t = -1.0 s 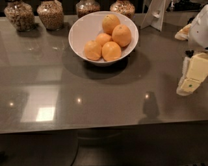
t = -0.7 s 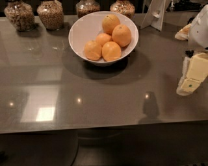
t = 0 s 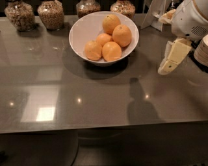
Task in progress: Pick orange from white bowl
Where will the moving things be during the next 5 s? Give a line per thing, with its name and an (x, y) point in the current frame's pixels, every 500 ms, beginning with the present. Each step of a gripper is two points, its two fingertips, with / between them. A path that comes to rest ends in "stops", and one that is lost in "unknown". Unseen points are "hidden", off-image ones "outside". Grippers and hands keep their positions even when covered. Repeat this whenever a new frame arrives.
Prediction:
robot gripper: (161, 73)/(160, 20) (155, 65)/(155, 14) (149, 58)/(150, 8) (143, 51)/(144, 4) (136, 45)/(135, 2) (130, 40)/(127, 4) (126, 41)/(125, 14) (123, 43)/(123, 21) (122, 44)/(121, 24) stops

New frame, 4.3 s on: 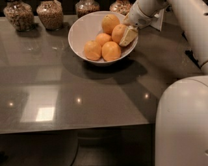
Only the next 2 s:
large orange: (122, 35) (122, 35) (122, 35) (123, 33) (127, 28)
robot gripper: (121, 45)/(121, 25) (121, 45)/(121, 25) (121, 45)/(121, 25) (122, 44)/(122, 24) (126, 39)/(127, 18)

